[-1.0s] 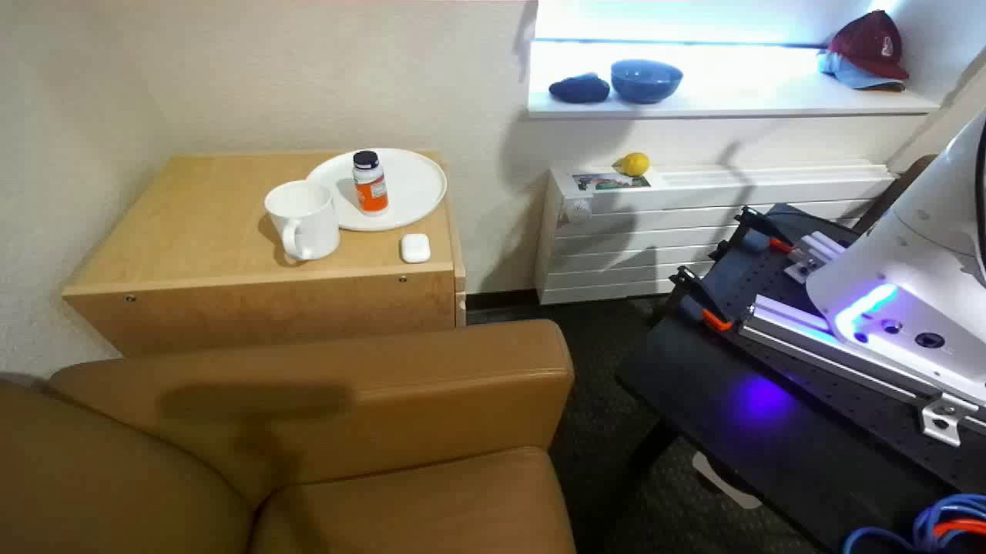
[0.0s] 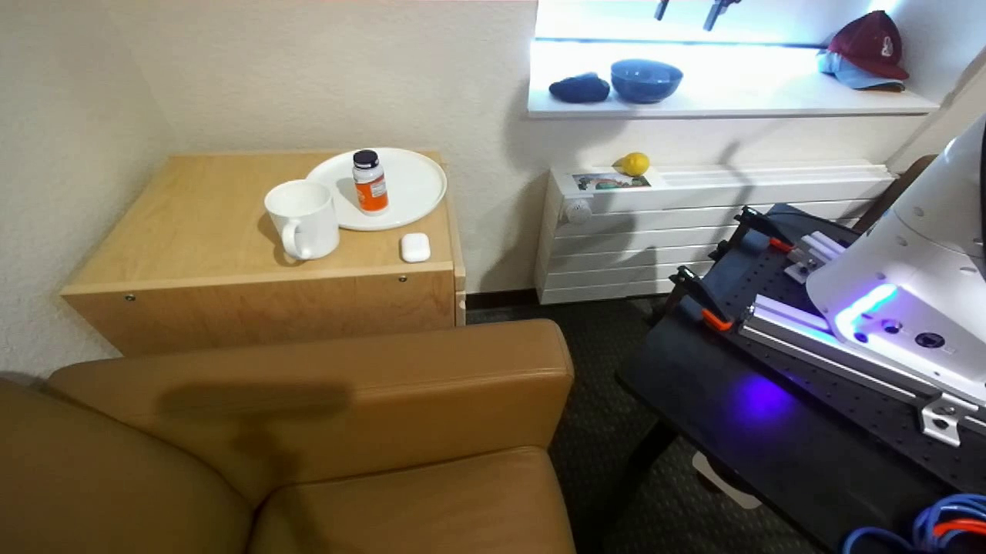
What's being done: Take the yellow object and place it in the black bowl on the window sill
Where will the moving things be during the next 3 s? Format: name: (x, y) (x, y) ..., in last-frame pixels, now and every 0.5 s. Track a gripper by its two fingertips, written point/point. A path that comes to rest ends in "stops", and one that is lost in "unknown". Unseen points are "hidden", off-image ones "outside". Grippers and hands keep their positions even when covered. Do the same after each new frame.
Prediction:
gripper: (704, 29)/(659, 20) (690, 42)/(647, 33) (681, 103)/(641, 99) (684, 114)/(644, 111) (670, 132)/(633, 127) (663, 152)/(629, 145) (659, 155)/(626, 146)

